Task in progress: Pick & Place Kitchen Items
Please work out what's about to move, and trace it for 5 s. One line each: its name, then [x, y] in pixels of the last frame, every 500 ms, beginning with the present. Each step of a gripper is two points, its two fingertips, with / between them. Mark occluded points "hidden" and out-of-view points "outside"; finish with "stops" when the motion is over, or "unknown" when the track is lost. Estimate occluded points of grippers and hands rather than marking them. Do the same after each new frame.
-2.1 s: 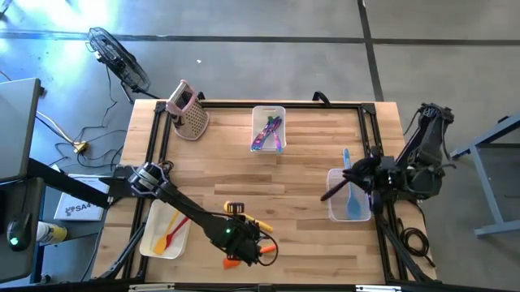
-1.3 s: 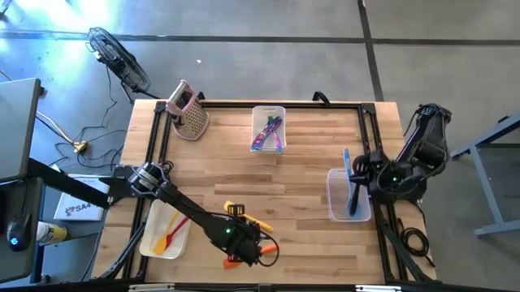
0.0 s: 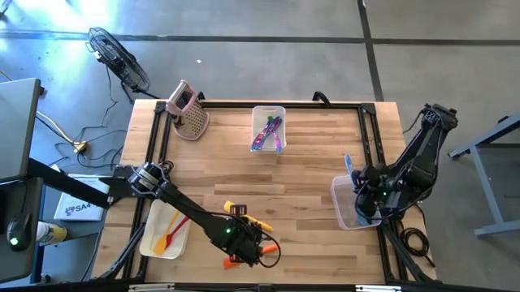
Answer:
robot's left gripper: [246, 226]/[246, 234] [246, 226]/[246, 234] [246, 226]/[246, 234] [245, 227]/[245, 235] [230, 219]/[229, 228] [239, 222]/[238, 231] [240, 212]/[238, 232] [240, 205]/[235, 226] [245, 203]/[238, 222] [238, 204]/[229, 222] [239, 207]/[232, 225]
robot's right gripper: [354, 190]/[355, 188] [353, 193]/[354, 191] [354, 195]/[356, 192] [351, 193]/[353, 189] [348, 202]/[349, 198] [343, 212]/[344, 207] [341, 215]/[341, 211] [330, 234]/[329, 230] [319, 273]/[317, 267] [330, 290]/[327, 284] [324, 284]/[321, 279]

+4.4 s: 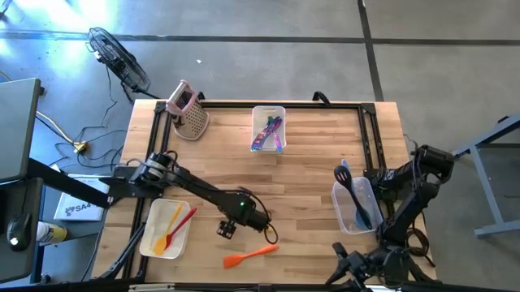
robot's left gripper: [239, 205]/[231, 223] [239, 206]/[231, 224] [240, 204]/[233, 222] [239, 201]/[233, 219] [238, 199]/[232, 217] [238, 201]/[233, 214] [238, 203]/[234, 213] [237, 209]/[236, 213] [238, 211]/[238, 212] stops
robot's right gripper: [330, 290]/[327, 286] [326, 286]/[323, 280] [320, 281]/[318, 276] stops

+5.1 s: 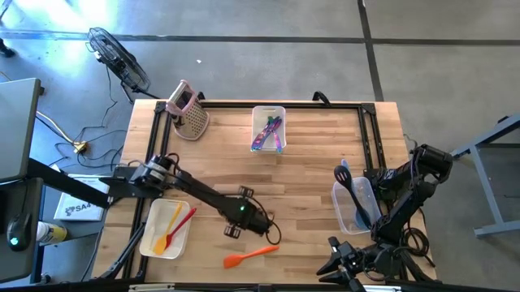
yellow spatula: hidden hidden hidden [213, 209] [176, 212] [169, 220] [170, 223] stops
robot's left gripper: [237, 208]/[237, 209] [241, 217]/[241, 217] [237, 222]/[237, 222] [210, 215]/[210, 215] [172, 220]/[172, 220] [161, 232]/[161, 232] [163, 234]/[163, 234] [163, 235]/[165, 237] [167, 235]/[169, 236] [183, 230]/[186, 233] [193, 224]/[203, 234]

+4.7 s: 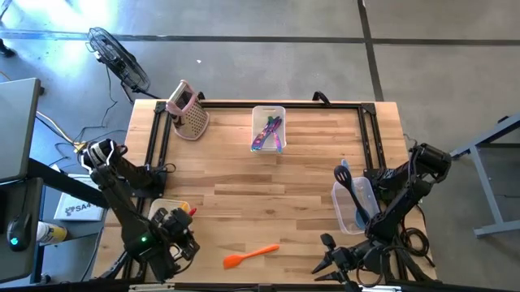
robot's left gripper: [188, 227]/[193, 232] [209, 231]/[218, 244] [226, 245]/[230, 260] [242, 253]/[241, 271] [238, 247]/[239, 264] [238, 250]/[241, 267] [238, 252]/[242, 268] [237, 253]/[241, 269] [233, 247]/[237, 262] [234, 245]/[237, 257] [234, 249]/[236, 253]
robot's right gripper: [315, 280]/[313, 274] [314, 279]/[311, 273] [316, 283]/[314, 277] [325, 283]/[323, 277] [323, 282]/[322, 277] [329, 288]/[327, 283] [334, 290]/[331, 287] stops

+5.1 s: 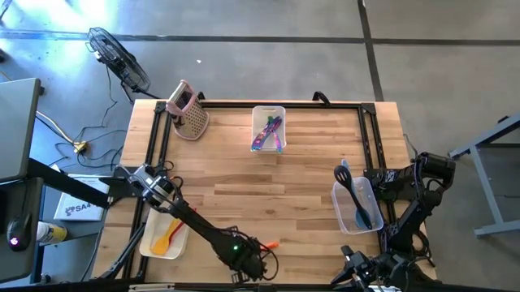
orange spatula: [250, 252] [249, 252] [255, 237] [249, 220] [225, 208] [200, 209] [186, 215] [172, 220] [168, 224] [170, 228] [172, 230]
robot's left gripper: [234, 249]/[235, 253] [234, 253]/[234, 254] [234, 238]/[234, 239] [247, 225]/[248, 226] [218, 211]/[218, 212] [200, 216]/[201, 217] [190, 215]/[191, 216] [169, 225]/[169, 226] [164, 231]/[164, 232] [163, 236]/[165, 239] [167, 234]/[170, 237]

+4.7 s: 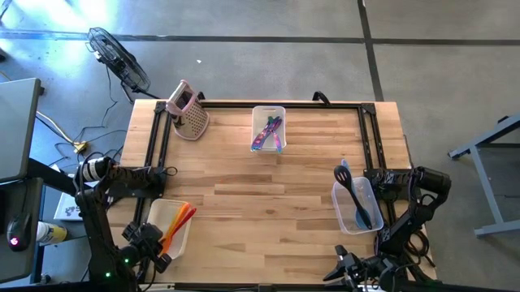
robot's left gripper: [162, 237]/[165, 239] [179, 220]/[182, 222] [204, 163]/[204, 163] [189, 152]/[189, 152] [189, 158]/[189, 158] [194, 163]/[194, 163] [201, 173]/[201, 173] [199, 163]/[199, 163] [205, 163]/[205, 163] [206, 171]/[206, 171] [206, 171]/[206, 171]
robot's right gripper: [326, 287]/[325, 281] [324, 284]/[322, 279] [316, 234]/[316, 234] [315, 187]/[315, 187] [311, 166]/[311, 166] [314, 168]/[314, 168] [312, 169]/[312, 169] [311, 163]/[311, 162] [311, 157]/[311, 157] stops

